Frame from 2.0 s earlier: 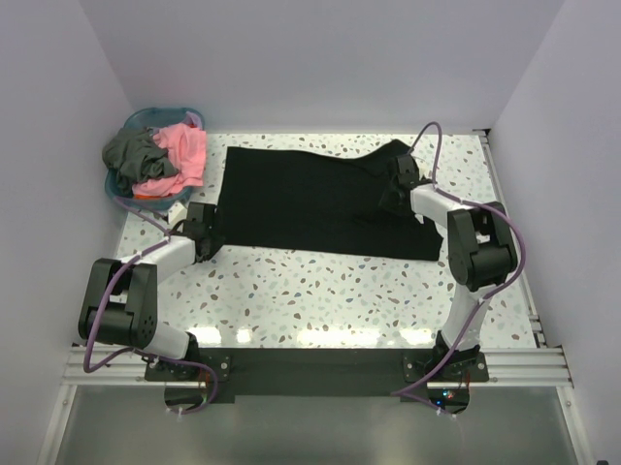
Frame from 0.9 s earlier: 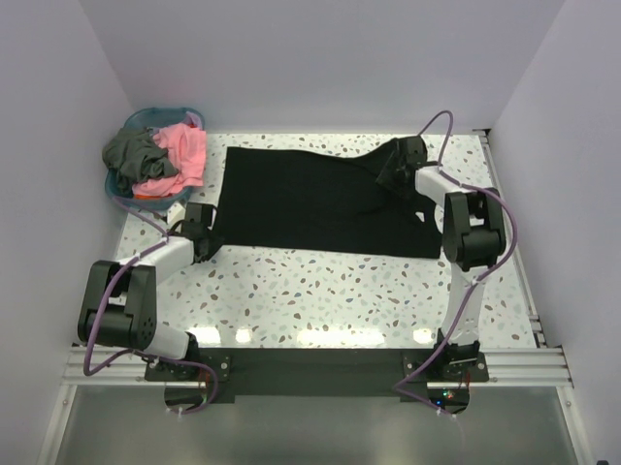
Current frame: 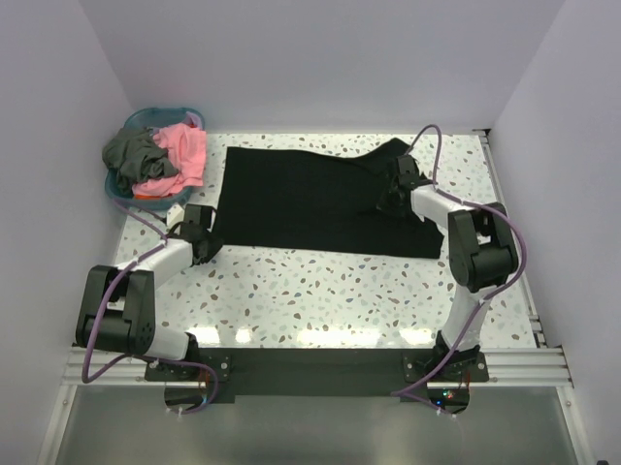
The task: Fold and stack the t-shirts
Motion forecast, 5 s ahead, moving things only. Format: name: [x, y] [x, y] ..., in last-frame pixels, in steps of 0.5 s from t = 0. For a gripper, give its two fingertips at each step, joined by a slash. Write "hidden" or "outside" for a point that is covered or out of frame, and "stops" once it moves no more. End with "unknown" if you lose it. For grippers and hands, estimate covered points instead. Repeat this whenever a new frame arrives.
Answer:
black t-shirt: [328, 201] [328, 201] [328, 201] [328, 201] [328, 201] [327, 204] [323, 221] [323, 241] stops
robot's left gripper: [212, 251]/[215, 248] [211, 253]/[214, 249] [208, 257]/[220, 245] [209, 254]/[220, 240] [210, 243]/[219, 231] [213, 236]/[213, 236] [200, 262]/[200, 262] [185, 273]/[197, 256] [205, 185]/[217, 177] [216, 171]/[224, 167] [211, 184]/[222, 178]
robot's right gripper: [383, 210]/[383, 210] [375, 195]/[376, 195] [370, 189]/[387, 195] [405, 226]/[428, 238] [414, 240]/[436, 254] [424, 249]/[425, 249] [434, 254]/[434, 254] [427, 251]/[452, 269] [407, 164]/[420, 170] [399, 160]/[409, 163] [398, 164]/[408, 167]

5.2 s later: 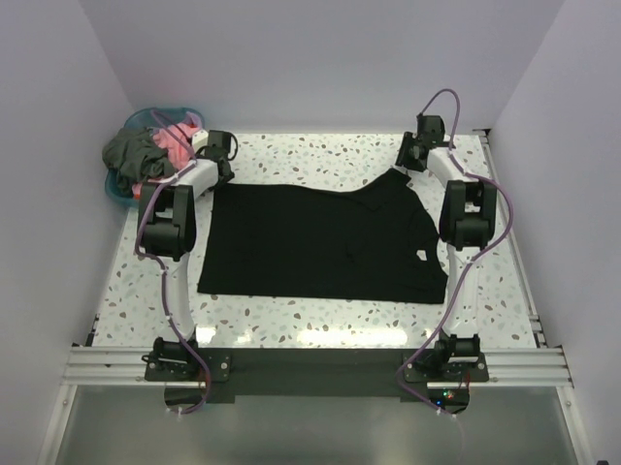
black t-shirt: [323, 241] [323, 241] [323, 241] [323, 241] [323, 241] [323, 241] [323, 241] [323, 242] [323, 246] [323, 253] [323, 259]
robot's left gripper: [213, 184]/[221, 179] [216, 183]/[218, 182] [218, 182]/[218, 182] [218, 182]/[218, 182] [218, 182]/[218, 182] [219, 183]/[219, 183] [218, 178]/[218, 178] [216, 178]/[216, 178] [211, 188]/[211, 188] [203, 202]/[203, 202] [199, 236]/[201, 235]
robot's right gripper: [398, 163]/[408, 166] [400, 164]/[410, 166] [404, 167]/[415, 170] [405, 175]/[413, 177] [405, 175]/[410, 176] [407, 175]/[407, 175] [413, 160]/[413, 160] [415, 177]/[415, 177] [419, 199]/[419, 199] [426, 219]/[426, 219] [425, 256]/[432, 262]

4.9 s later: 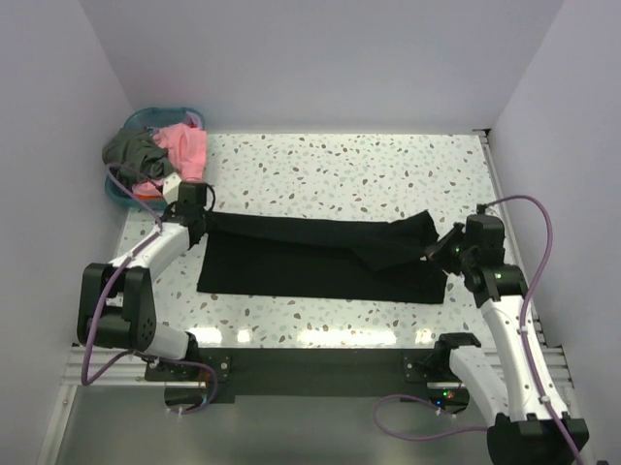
robot's left gripper: [200, 225]/[200, 225] [196, 244]/[206, 236] [209, 240]/[216, 235] [210, 238]/[217, 233] [211, 238]/[218, 233] [211, 239]/[218, 234] [211, 240]/[218, 236] stops
robot's right gripper: [427, 250]/[428, 250] [421, 256]/[432, 263] [371, 265]/[380, 265] [363, 272]/[372, 270] [361, 273]/[371, 271] [362, 274]/[369, 273] [364, 269]/[364, 269] [358, 270]/[369, 267] [361, 279]/[370, 276] [361, 279]/[368, 277] [366, 277]/[366, 277]

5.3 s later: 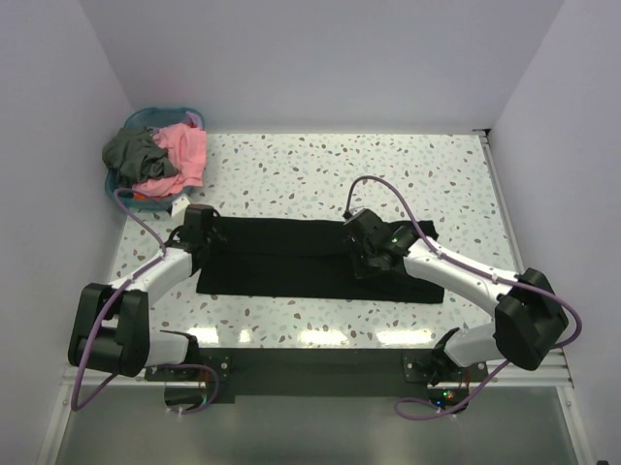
black t-shirt: [322, 259] [322, 260] [322, 260] [324, 260] [326, 260] [333, 244] [328, 235] [330, 237] [327, 240] [355, 250] [357, 243]
robot's left gripper: [211, 244]/[217, 240] [212, 244]/[219, 239] [216, 240]/[225, 234] [223, 240]/[231, 234] [225, 238]/[231, 234] [230, 242]/[235, 237] [256, 277]/[267, 271] [275, 235]/[288, 236] [276, 259]/[284, 261] [308, 292]/[319, 295] [321, 279]/[334, 283]
robot's right gripper: [358, 271]/[358, 271] [349, 277]/[362, 274] [415, 236]/[432, 243] [412, 239]/[423, 246] [425, 243]/[425, 243] [416, 212]/[418, 213] [359, 160]/[383, 164] [382, 167]/[409, 174] [379, 190]/[393, 194] [368, 176]/[394, 176] [351, 173]/[377, 166]

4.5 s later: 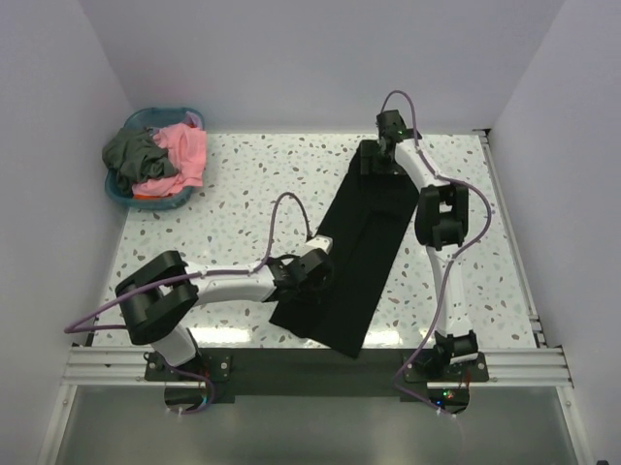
black t-shirt: [355, 250] [357, 243] [348, 246] [348, 246] [348, 246] [348, 246] [348, 246] [348, 243] [347, 232] [348, 216] [348, 207]
robot's left gripper: [308, 292]/[319, 295] [321, 279]/[334, 283] [316, 258]/[333, 260] [297, 281]/[313, 284] [291, 317]/[307, 322] [298, 331]/[312, 336] [303, 338]/[315, 341] [308, 339]/[309, 340] [322, 289]/[322, 289] [325, 247]/[325, 247] [316, 219]/[316, 219]
robot's right gripper: [368, 176]/[394, 176] [351, 173]/[377, 166] [318, 172]/[343, 161] [360, 173]/[391, 170] [376, 289]/[394, 289] [384, 323]/[401, 325] [386, 338]/[399, 341] [388, 336]/[388, 336] [377, 290]/[377, 290] [377, 239]/[377, 239] [377, 218]/[377, 218]

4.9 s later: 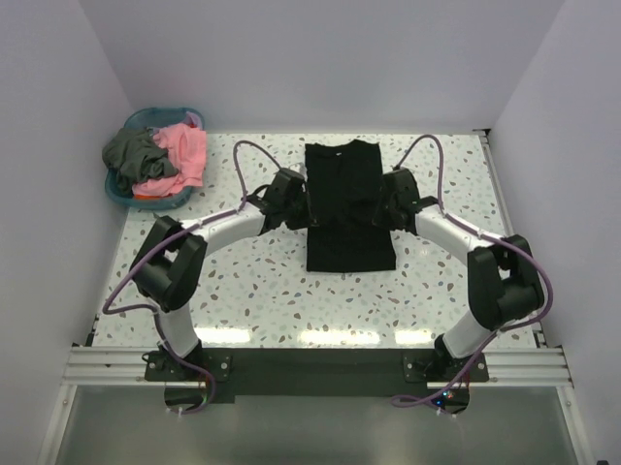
black t-shirt: [348, 207] [349, 202] [349, 202] [348, 201] [340, 211] [319, 239] stops
robot's left gripper: [317, 223]/[317, 223] [316, 209]/[319, 208] [296, 195]/[309, 192] [321, 204]/[322, 203] [313, 206]/[316, 205] [280, 246]/[282, 246] [279, 249]/[280, 248] [279, 249]/[281, 248] [270, 237]/[287, 234] [259, 288]/[276, 285] [262, 309]/[277, 305]
robot's right gripper: [377, 221]/[377, 222] [381, 209]/[381, 210] [373, 197]/[392, 203] [357, 203]/[361, 204] [352, 206]/[356, 206] [332, 243]/[337, 243] [339, 241]/[345, 241] [352, 242]/[358, 242] [356, 227]/[370, 229] [360, 296]/[374, 298] [356, 312]/[368, 316]

